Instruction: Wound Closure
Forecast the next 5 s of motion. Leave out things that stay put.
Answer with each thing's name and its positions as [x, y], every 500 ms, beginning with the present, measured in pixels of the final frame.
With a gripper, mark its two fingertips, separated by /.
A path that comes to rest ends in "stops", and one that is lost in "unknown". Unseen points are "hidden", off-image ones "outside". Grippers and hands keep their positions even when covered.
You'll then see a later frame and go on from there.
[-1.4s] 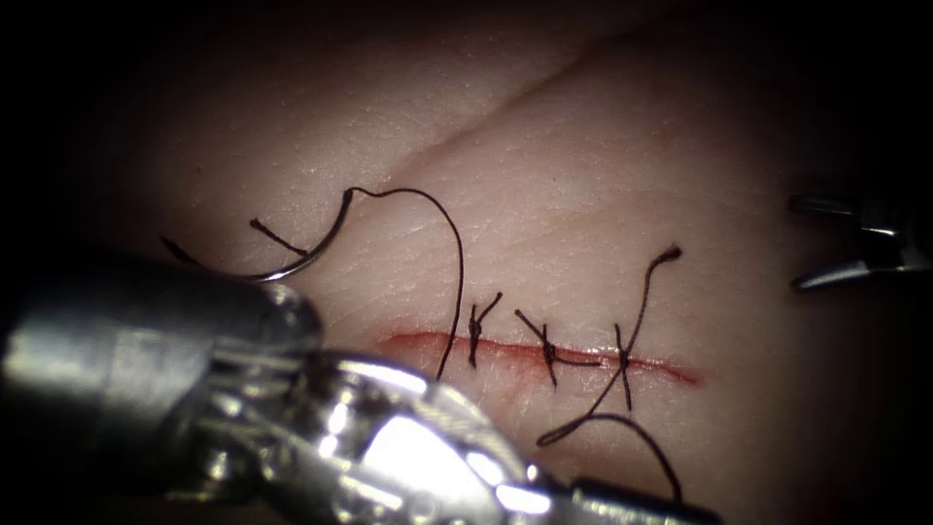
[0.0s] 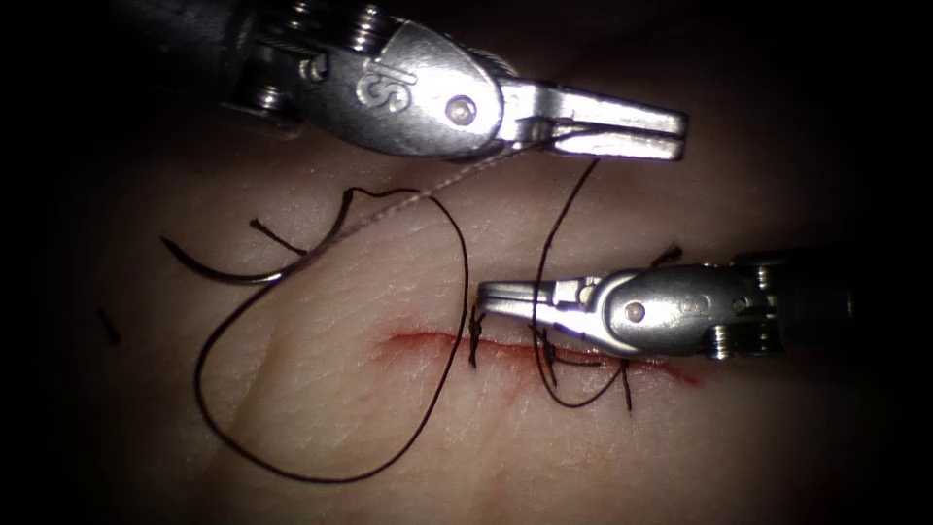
long black suture thread: [408, 299] [418, 291] [428, 287] [442, 324] [456, 358] [459, 372] [488, 386] [488, 382] [488, 379] [483, 377] [455, 357]
short black thread piece: [665, 258] [664, 259] [663, 260] [663, 260] [663, 260] [663, 260] [663, 260] [664, 260] [664, 260] [660, 272] [666, 297]
left gripper: [687, 118]/[681, 149] [659, 95]/[656, 121] [633, 82]/[631, 104] [607, 148]/[605, 166] [621, 264]/[618, 282] [643, 359]/[640, 378] [685, 452]/[679, 472] [686, 435]/[680, 454] [687, 424]/[681, 443] [677, 417]/[672, 437] [617, 287]/[613, 306]
right gripper: [480, 289]/[480, 303] [472, 294]/[471, 354] [473, 296]/[470, 401] [571, 276]/[564, 386] [642, 232]/[632, 337] [687, 185]/[659, 270] [665, 235]/[625, 303] [674, 250]/[640, 306] [672, 249]/[639, 296] [645, 256]/[631, 277] [639, 277]/[634, 286]

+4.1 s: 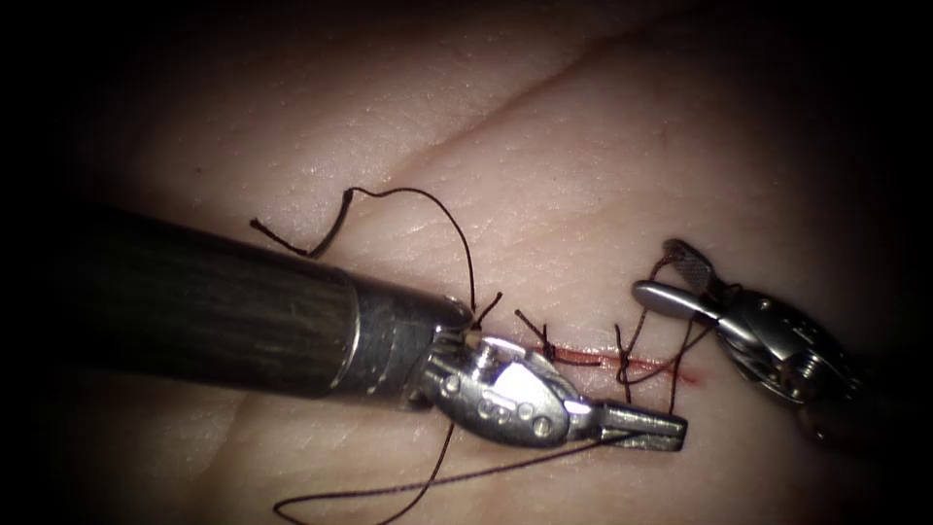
long black suture thread: [488, 379] [482, 377] [446, 351] [420, 250] [420, 211] [420, 198] [423, 204] [408, 230] [413, 244] [418, 257] [423, 270]
short black thread piece: [663, 260] [660, 275] [668, 303] [667, 335] [646, 380] [633, 410] [637, 421] [665, 436] stops
left gripper: [687, 424]/[681, 443] [674, 415]/[670, 435] [599, 245]/[595, 264] [559, 46]/[559, 62] outside outside outside outside outside outside [746, 77]/[746, 112]
right gripper: [668, 244]/[634, 290] [640, 259]/[631, 273] [641, 282]/[636, 292] [642, 318]/[636, 329] [631, 369]/[625, 380] [622, 400]/[617, 410] [627, 411]/[621, 421] [688, 391]/[653, 472] [663, 355]/[628, 433] [639, 320]/[604, 393] [614, 284]/[579, 353]

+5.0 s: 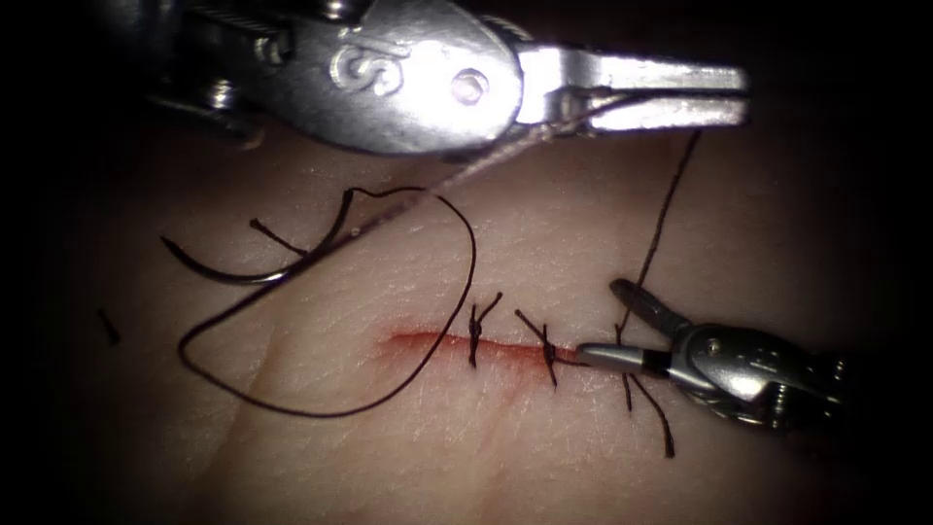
long black suture thread: [423, 270] [423, 272] [423, 274] [387, 298] [343, 328] [299, 357] [372, 318] [313, 344] [313, 334] stops
left gripper: [746, 77]/[746, 112] [756, 83]/[755, 118] [765, 88]/[764, 123] [612, 97]/[617, 177] [418, 107]/[431, 244] [224, 117]/[245, 311] [553, 101]/[560, 166] [395, 216]/[369, 290] [370, 147]/[352, 197] [490, 55]/[491, 120] [609, 235]/[608, 309]
right gripper: [614, 284]/[579, 353] [589, 292]/[567, 335] [565, 300]/[556, 317] [600, 313]/[587, 344] [650, 327]/[628, 381] [700, 341]/[669, 419] [707, 353]/[679, 430] [698, 357]/[671, 436] [691, 373]/[661, 449] [713, 376]/[685, 451] [768, 369]/[740, 447]

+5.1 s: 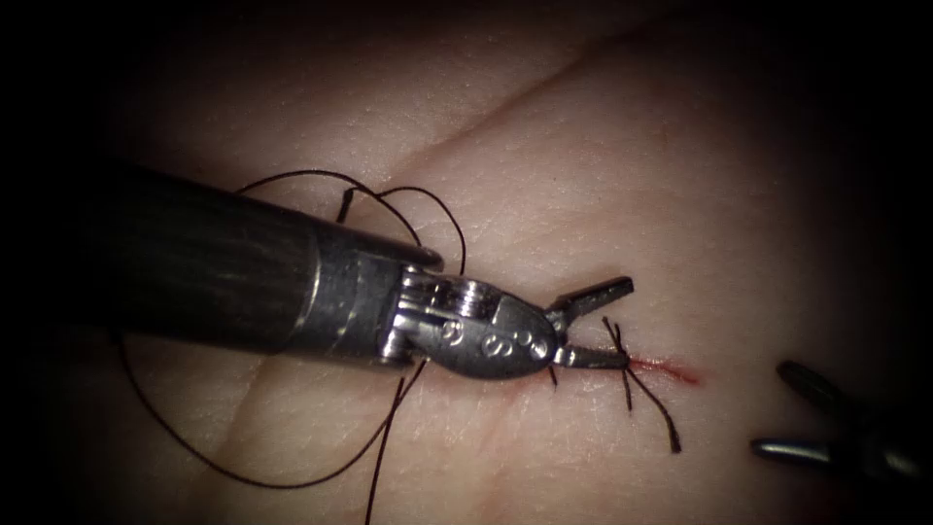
short black thread piece: [672, 432] [672, 432] [672, 432] [646, 427] [639, 426] [632, 424] [627, 424] [617, 432] [587, 444] [525, 435] [508, 431]
left gripper: [631, 284]/[628, 360] [672, 414]/[666, 477] [690, 410]/[682, 467] [665, 411]/[665, 424] [656, 411]/[657, 425] [648, 410]/[649, 425] [642, 411]/[644, 427] [636, 421]/[637, 435] [606, 436]/[607, 450] [543, 436]/[546, 449] [485, 449]/[486, 490]
right gripper: [780, 367]/[752, 446] [780, 366]/[752, 443] [770, 362]/[742, 439] [760, 349]/[738, 429] [688, 345]/[673, 423] [617, 342]/[609, 418] [559, 346]/[559, 417] [539, 351]/[540, 419] [579, 355]/[573, 422] [685, 350]/[669, 431] [720, 351]/[701, 436]

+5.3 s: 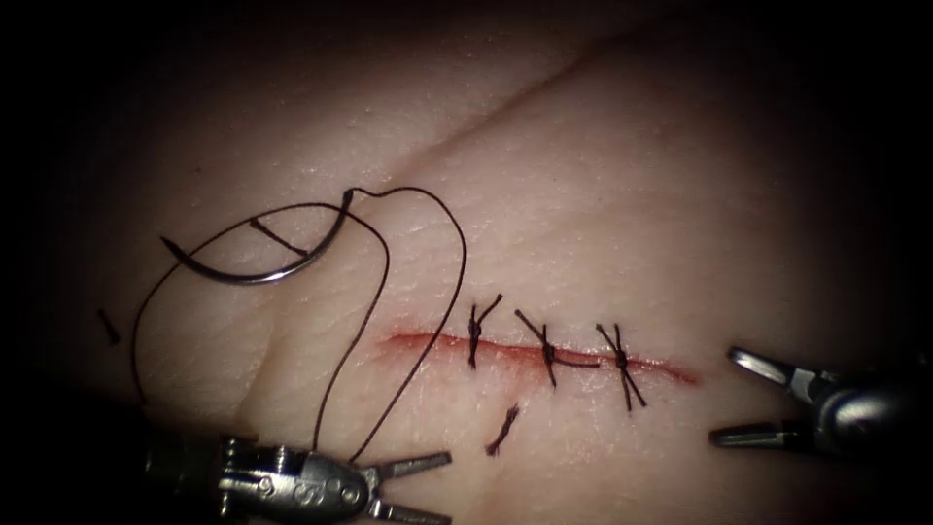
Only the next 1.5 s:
left gripper: [450, 458]/[450, 521] [426, 358]/[436, 440] [364, 262]/[376, 358] [356, 235]/[366, 334]
right gripper: [730, 353]/[710, 437] [739, 334]/[720, 424] [733, 297]/[715, 392] [730, 276]/[717, 370]

